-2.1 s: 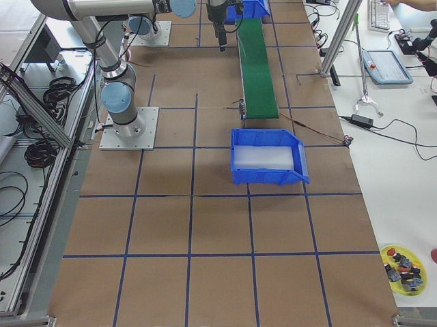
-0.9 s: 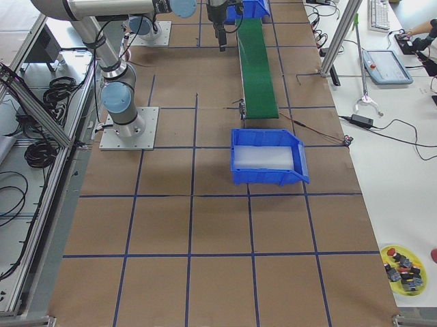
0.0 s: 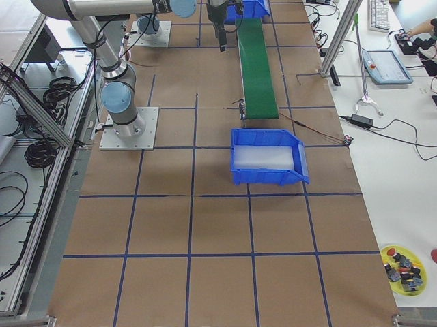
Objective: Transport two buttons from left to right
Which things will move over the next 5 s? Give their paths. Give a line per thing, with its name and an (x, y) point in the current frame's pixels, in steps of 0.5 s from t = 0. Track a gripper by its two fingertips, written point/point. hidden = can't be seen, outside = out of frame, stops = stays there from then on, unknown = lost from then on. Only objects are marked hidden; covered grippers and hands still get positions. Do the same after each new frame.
robot's left gripper: outside outside outside outside (235, 0)/(235, 7) (233, 6)/(233, 12) (231, 6)/(231, 12) (230, 9)/(230, 12) outside outside outside

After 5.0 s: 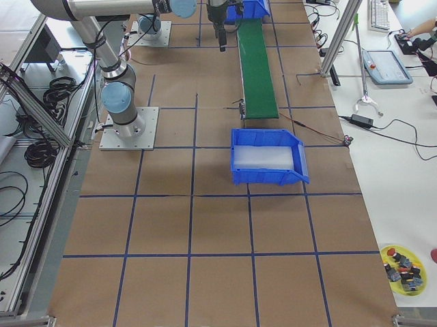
yellow-capped push button: hidden (253, 7) (252, 13) (251, 20) (250, 26) (250, 28) (251, 31) (251, 33) (251, 35) (251, 38) (252, 40)
robot's left gripper: outside (253, 8)/(253, 12) (250, 20)/(250, 24) (251, 22)/(251, 27) (252, 9)/(253, 17) outside outside outside outside outside outside/(246, 2)

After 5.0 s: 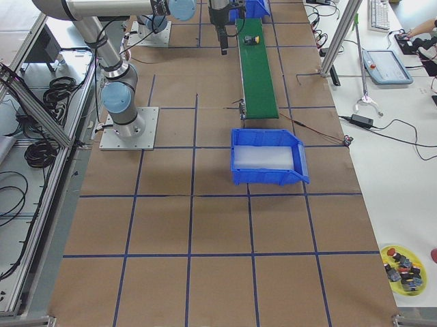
yellow-capped push button: (252, 40) (252, 42) (253, 44) (253, 46) (253, 48) (253, 51) (254, 54) (254, 56) (255, 59) (255, 61) (255, 64)
robot's left gripper: outside/(246, 3) (245, 3)/(245, 9) (244, 7)/(244, 13) (245, 7)/(245, 10) outside outside outside outside/(254, 2) (252, 1)/(252, 5) (248, 12)/(247, 15) (248, 19)/(248, 23)
robot's right gripper: (221, 42)/(224, 55) (221, 42)/(224, 55) (221, 42)/(224, 55) (221, 42)/(224, 55) (221, 42)/(224, 55) (221, 42)/(224, 55) (221, 41)/(225, 54) (222, 40)/(226, 53) (226, 45)/(229, 58) (242, 47)/(246, 61) (246, 52)/(250, 66)

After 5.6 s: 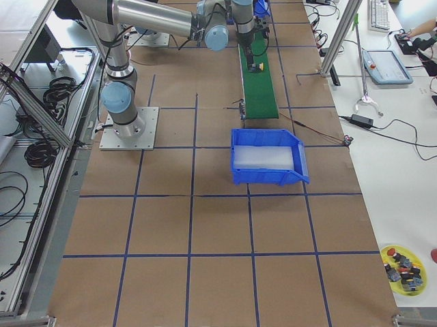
yellow-capped push button: (256, 67) (256, 70) (257, 73) (257, 75) (257, 78) (258, 81) (258, 84) (262, 84) (265, 84) (272, 89) (271, 112)
robot's left gripper: (250, 21)/(249, 24) (249, 21)/(249, 25) (251, 17)/(250, 24) (251, 5)/(252, 13) outside/(247, 1) outside stops
robot's right gripper: (246, 53)/(250, 67) (246, 54)/(250, 68) (246, 55)/(249, 68) (246, 57)/(249, 71) (256, 64)/(258, 78) (262, 72)/(264, 85) (262, 77)/(263, 91) (257, 83)/(258, 93) (260, 86)/(261, 92) (269, 88)/(270, 94) (274, 115)/(276, 122)

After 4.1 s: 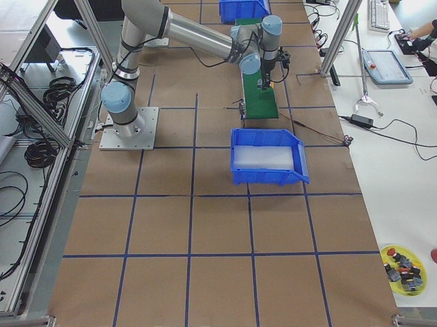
yellow-capped push button: (266, 84) (273, 94) (270, 119) (265, 140) (258, 149) (253, 153) (252, 156) stops
red-capped push button: hidden hidden hidden (254, 44) (254, 47) (255, 50) (255, 52) (255, 55) (255, 57) hidden hidden
robot's right gripper: (263, 85)/(264, 90) (272, 94)/(273, 100) (273, 122)/(275, 130) (264, 139)/(266, 147) (254, 149)/(256, 157) (251, 153)/(253, 160) (250, 155)/(251, 163) (249, 153)/(252, 164) (250, 147)/(254, 164) (251, 134)/(255, 151) (270, 93)/(275, 110)

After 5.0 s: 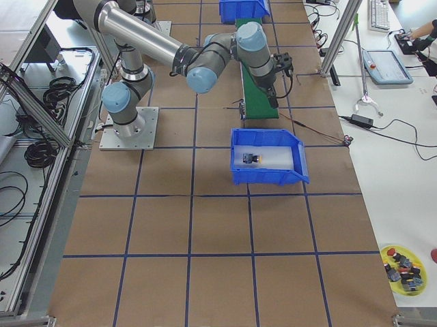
red-capped push button: hidden hidden (258, 70) (258, 72) (259, 76) (259, 79) (260, 82) (260, 85) (261, 88) (261, 91) (262, 94)
robot's right gripper: (271, 90)/(276, 108) (267, 63)/(268, 80) (254, 64)/(255, 79) (254, 66)/(255, 80) (254, 70)/(256, 84) (258, 71)/(259, 86) (260, 71)/(262, 86) (260, 74)/(261, 89) (260, 80)/(261, 94) (261, 84)/(262, 98) (259, 90)/(261, 102)

